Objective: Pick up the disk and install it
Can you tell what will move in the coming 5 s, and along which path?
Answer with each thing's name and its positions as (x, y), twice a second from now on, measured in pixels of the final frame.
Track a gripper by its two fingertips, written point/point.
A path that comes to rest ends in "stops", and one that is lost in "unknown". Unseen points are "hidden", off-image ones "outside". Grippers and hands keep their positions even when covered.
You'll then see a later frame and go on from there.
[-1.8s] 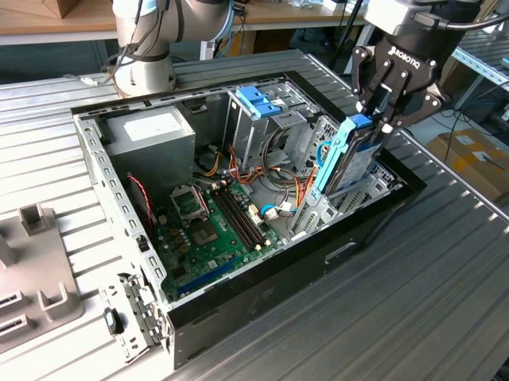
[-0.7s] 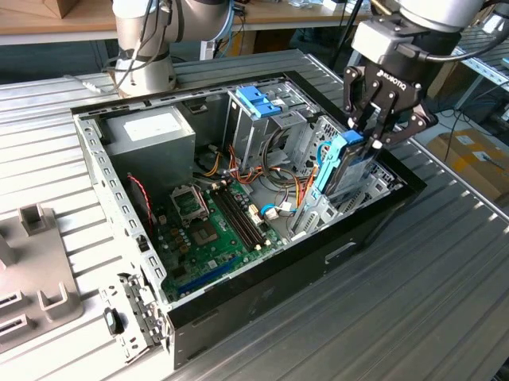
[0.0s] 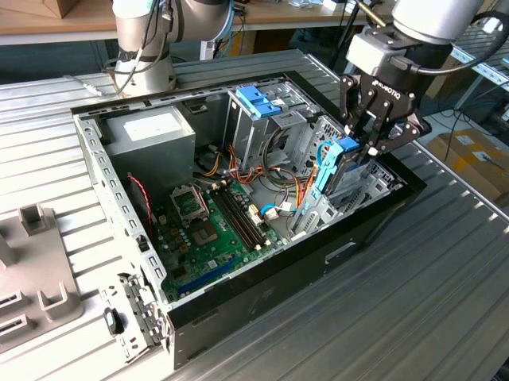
hard disk in blue caddy: (344, 172) (342, 176) (340, 179) (339, 182) (328, 202) stops
gripper: (350, 148)/(362, 158) (348, 152)/(360, 163) (345, 157)/(357, 167) (344, 158)/(356, 168) (344, 157)/(357, 169) (342, 155)/(359, 171) (342, 155)/(360, 171) (342, 155)/(360, 171) stops

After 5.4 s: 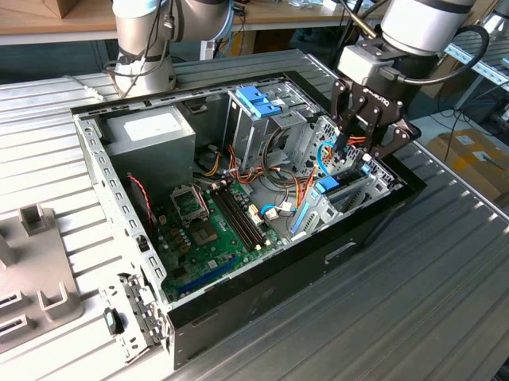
gripper: (342, 149)/(359, 165) (343, 146)/(361, 161) (345, 145)/(362, 160) (344, 147)/(361, 163) (343, 150)/(360, 165) (343, 150)/(360, 165) (345, 153)/(357, 164) (350, 157)/(352, 160) stops

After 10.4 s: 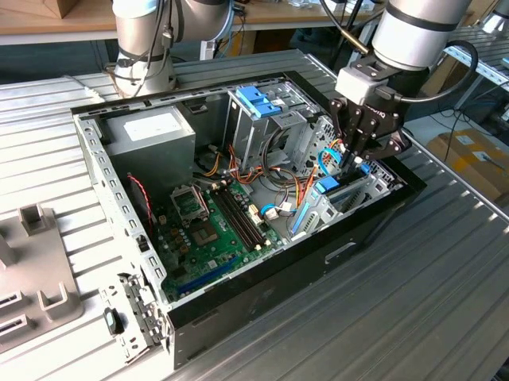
gripper: (348, 164)/(351, 166) (348, 164)/(350, 166) (347, 165)/(350, 167) (347, 165)/(350, 167) (346, 167)/(348, 169) (345, 168)/(348, 170) (341, 165)/(352, 173) (344, 158)/(356, 168) (347, 153)/(360, 163) stops

